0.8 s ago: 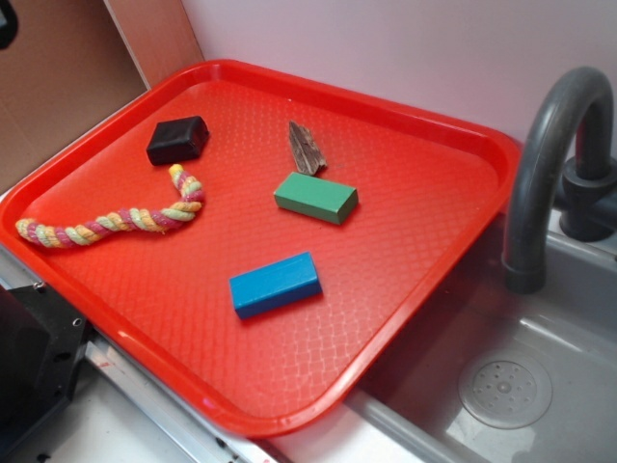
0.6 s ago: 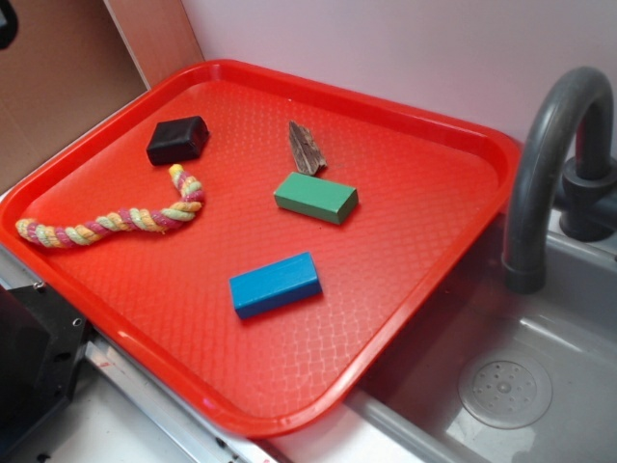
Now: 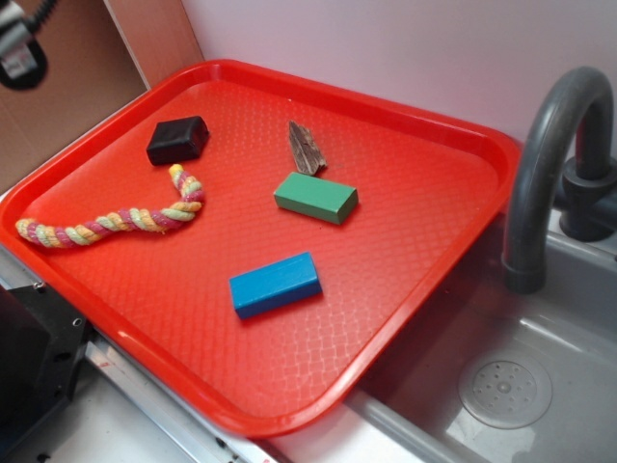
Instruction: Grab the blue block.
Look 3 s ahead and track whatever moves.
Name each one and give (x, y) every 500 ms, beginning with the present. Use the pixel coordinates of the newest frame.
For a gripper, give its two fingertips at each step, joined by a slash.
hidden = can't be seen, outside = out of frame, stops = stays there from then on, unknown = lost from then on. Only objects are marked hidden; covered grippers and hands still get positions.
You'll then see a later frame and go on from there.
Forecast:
blue block: (276, 286) (276, 286) (276, 286) (276, 286) (276, 286) (280, 281) (255, 248)
robot's right gripper: outside/(32, 79) (104, 93)/(125, 144) (198, 176)/(222, 233) (235, 222)/(259, 280) (267, 262)/(286, 318) (283, 281)/(296, 326) (271, 235)/(289, 269)

